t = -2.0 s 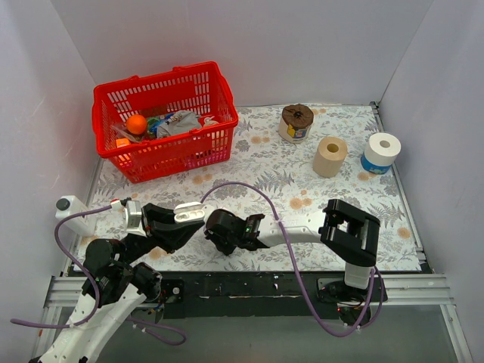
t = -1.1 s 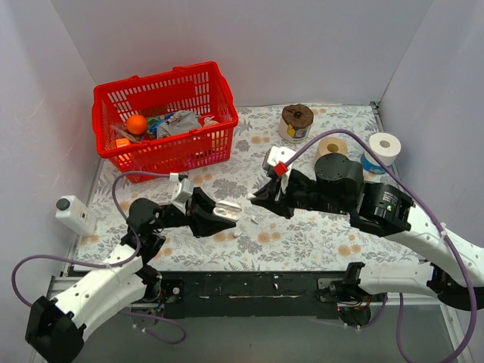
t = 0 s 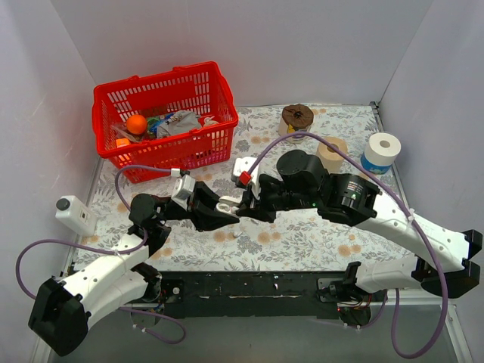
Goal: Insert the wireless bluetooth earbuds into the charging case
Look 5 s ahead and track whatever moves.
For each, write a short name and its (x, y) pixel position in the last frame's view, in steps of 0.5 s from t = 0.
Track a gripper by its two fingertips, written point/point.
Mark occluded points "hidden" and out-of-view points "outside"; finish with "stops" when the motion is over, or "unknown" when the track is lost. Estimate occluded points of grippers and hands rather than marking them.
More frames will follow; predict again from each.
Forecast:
oval white charging case: (229, 206) (228, 204) (228, 204) (228, 203) (228, 200) (229, 201) (230, 202) (231, 203) (231, 201) (231, 203) (234, 182)
robot's left gripper: (240, 211)/(239, 219) (240, 210)/(239, 218) (240, 209)/(239, 217) (240, 209)/(239, 217) (240, 205)/(239, 214) (239, 205)/(239, 214) (240, 205)/(240, 213) (241, 206)/(241, 214) (241, 206)/(240, 215) (241, 203)/(241, 211) (242, 185)/(244, 191)
robot's right gripper: (236, 211)/(237, 209) (235, 208)/(236, 206) (238, 208)/(238, 206) (236, 209)/(237, 204) (234, 212)/(237, 199) (231, 194)/(234, 187) (222, 200)/(224, 194) (225, 194)/(228, 188) (236, 183)/(237, 180) (232, 193)/(233, 191) (255, 177)/(262, 172)

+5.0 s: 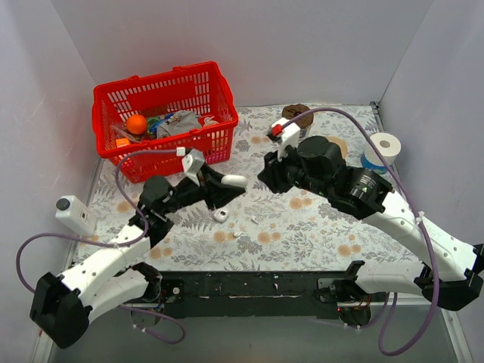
oval white charging case: (234, 181) hidden hidden (266, 175) (266, 175) (266, 175) hidden hidden hidden (266, 175) (266, 175)
robot's left gripper: (242, 183)/(245, 188) (258, 189)/(262, 188) (265, 185)/(272, 184) (255, 189)/(265, 188) (216, 184)/(236, 176) (202, 205)/(213, 197) (208, 228)/(209, 227) (208, 232)/(210, 231) (211, 230)/(213, 229) (217, 220)/(219, 219) (213, 215)/(214, 214)
robot's right gripper: (258, 176)/(264, 170) (277, 192)/(283, 189) (279, 195)/(286, 191) (280, 194)/(288, 190) (276, 198)/(286, 193) (262, 207)/(262, 207) (234, 199)/(234, 199) (230, 200)/(235, 198) (229, 202)/(229, 202) (230, 208)/(230, 208) (234, 212)/(234, 212)

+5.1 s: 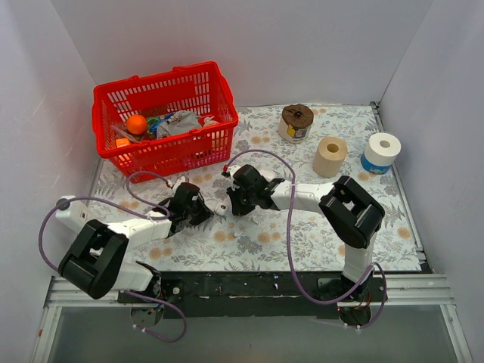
small white charging case: (222, 208) hidden hidden (219, 200) (219, 200) hidden hidden hidden hidden (224, 197) (226, 203)
robot's left gripper: (210, 214)/(212, 213) (196, 206)/(198, 204) (190, 210)/(194, 207) (188, 219)/(210, 206) (201, 195)/(226, 189) (204, 199)/(228, 199) (206, 199)/(228, 199) (210, 200)/(226, 200) (213, 193)/(228, 192) (223, 201)/(232, 211) (225, 193)/(235, 208)
robot's right gripper: (234, 212)/(234, 212) (225, 213)/(225, 213) (218, 209)/(218, 209) (236, 199)/(239, 197) (264, 194)/(268, 191) (268, 197)/(273, 194) (270, 200)/(275, 198) (271, 201)/(275, 199) (269, 194)/(274, 192) (246, 186)/(263, 174) (231, 200)/(247, 186)

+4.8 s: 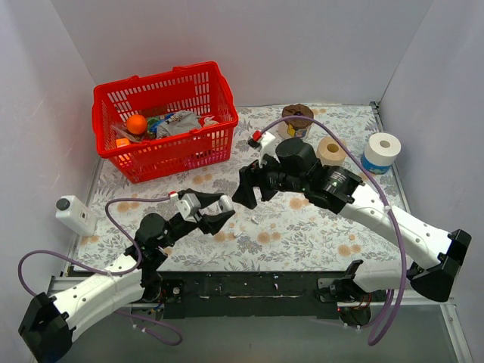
small white charging case: (225, 203) (226, 201) (225, 199) (225, 198) (225, 198) (225, 197) (227, 194) (235, 192) (242, 194) (248, 197) (245, 199)
robot's left gripper: (225, 195)/(234, 210) (226, 190)/(236, 206) (225, 189)/(235, 205) (224, 189)/(234, 204) (223, 188)/(234, 204) (223, 188)/(234, 203) (223, 186)/(234, 201) (214, 173)/(237, 194) (240, 182)/(246, 208) (249, 194)/(247, 216) (249, 197)/(248, 211)
robot's right gripper: (233, 197)/(249, 183) (223, 197)/(239, 185) (224, 198)/(241, 187) (228, 194)/(244, 183) (233, 188)/(249, 178) (228, 190)/(236, 184) (232, 188)/(232, 188) (245, 175)/(245, 175) (259, 176)/(259, 176) (252, 184)/(252, 184) (246, 187)/(246, 187)

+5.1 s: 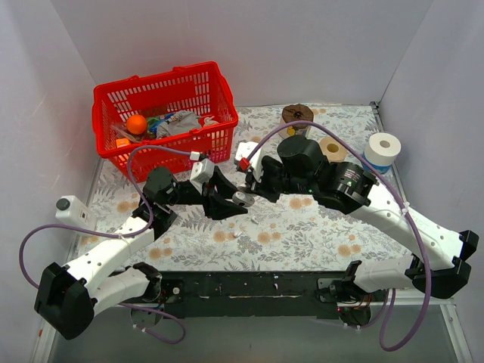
small white charging case: (244, 199) (243, 200) (241, 199) (235, 199) (221, 206) (217, 210) stops
robot's left gripper: (249, 198)/(248, 210) (249, 197)/(248, 209) (248, 200)/(248, 207) (238, 202)/(239, 209) (227, 209)/(228, 216) (223, 211)/(225, 219) stops
robot's right gripper: (245, 187)/(245, 187) (244, 187)/(244, 187) (244, 188)/(244, 188) (258, 167)/(270, 154) (268, 220)/(273, 216) (252, 216)/(261, 209) (252, 218)/(261, 212) (250, 220)/(259, 214) (250, 218)/(256, 214) (252, 217)/(255, 215) (252, 213)/(255, 210)

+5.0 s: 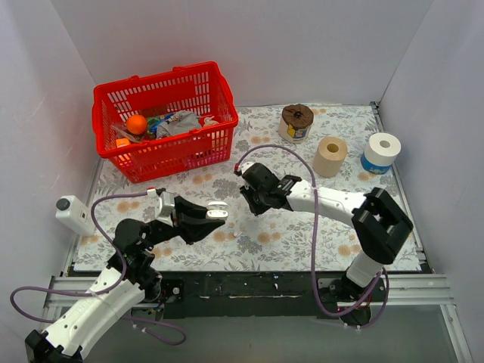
small white charging case: (217, 210) (230, 184) (247, 152) (254, 149) (254, 148) stops
robot's left gripper: (223, 212)/(224, 219) (235, 186)/(237, 193) (255, 155)/(257, 162) (261, 152)/(262, 159) (262, 150)/(263, 158) stops
robot's right gripper: (252, 209)/(256, 207) (268, 140)/(273, 137) (272, 134)/(276, 130) (263, 133)/(267, 129) (260, 139)/(264, 135) (260, 140)/(264, 136) (260, 140)/(264, 136) (260, 141)/(264, 137) (261, 140)/(265, 136) (261, 141)/(268, 134) (258, 145)/(272, 133)

